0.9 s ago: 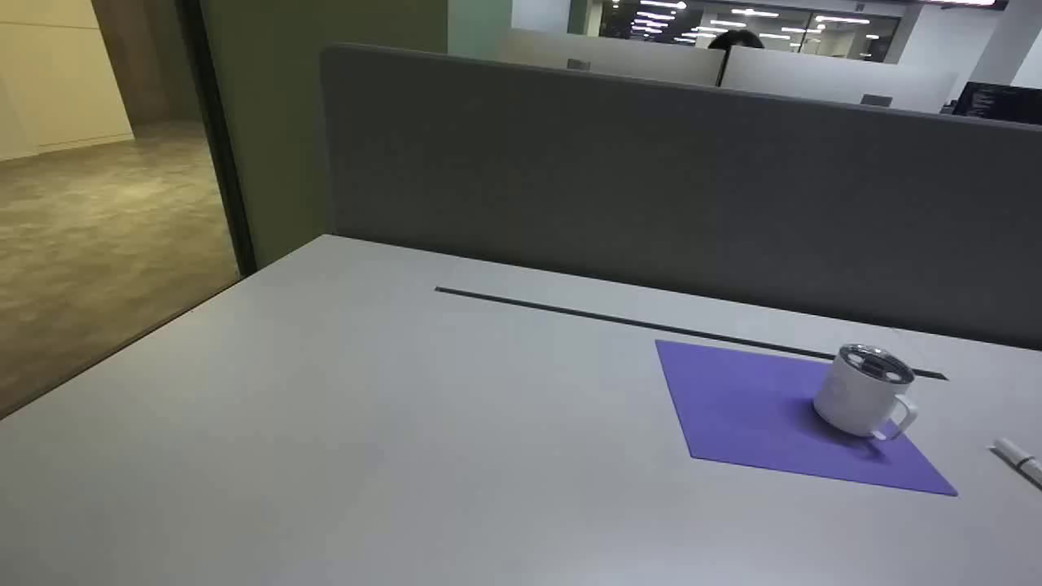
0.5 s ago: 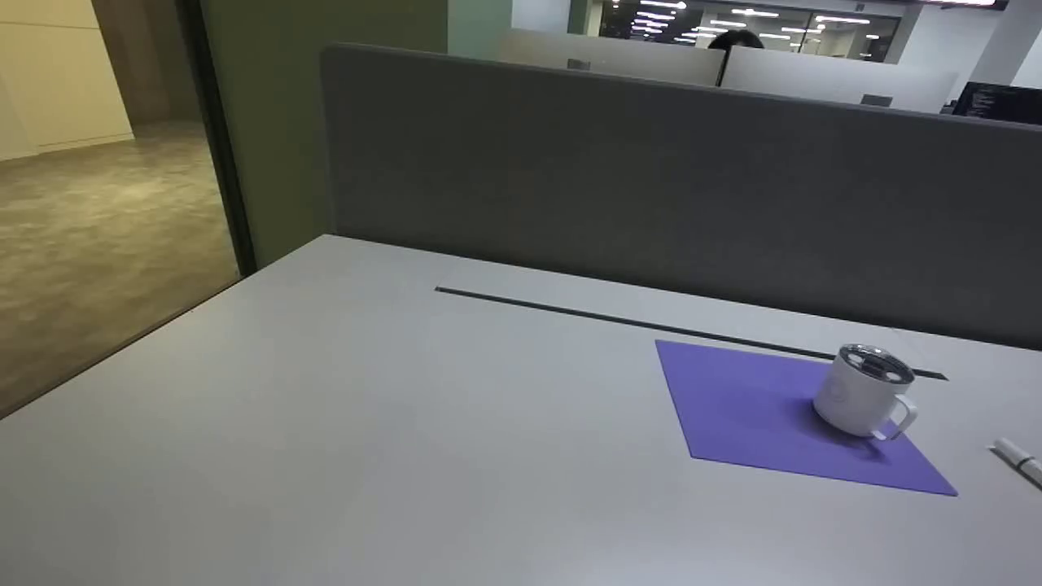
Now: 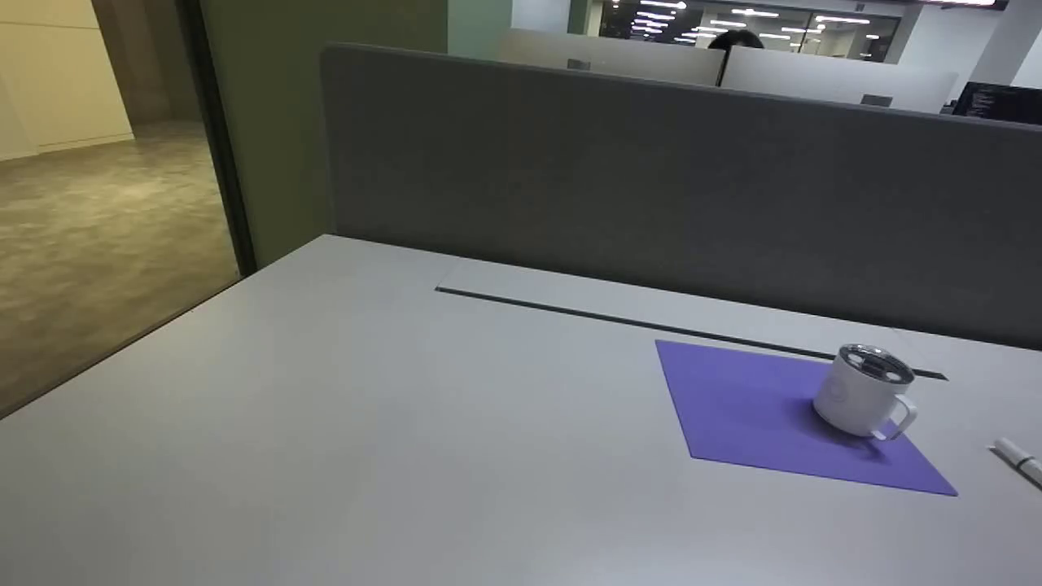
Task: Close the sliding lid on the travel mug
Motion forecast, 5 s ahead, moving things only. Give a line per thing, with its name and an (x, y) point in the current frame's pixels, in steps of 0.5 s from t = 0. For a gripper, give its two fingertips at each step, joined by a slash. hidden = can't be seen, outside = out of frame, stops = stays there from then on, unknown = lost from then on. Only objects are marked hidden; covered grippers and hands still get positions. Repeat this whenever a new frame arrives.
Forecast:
black robot gripper: outside outside (975, 319)/(979, 313) (986, 332)/(988, 326) (985, 335)/(988, 329) (933, 349)/(936, 343) (895, 363)/(899, 357) (869, 373)/(873, 367) (870, 374)/(873, 368) (879, 369)/(883, 362) (921, 340)/(925, 334)

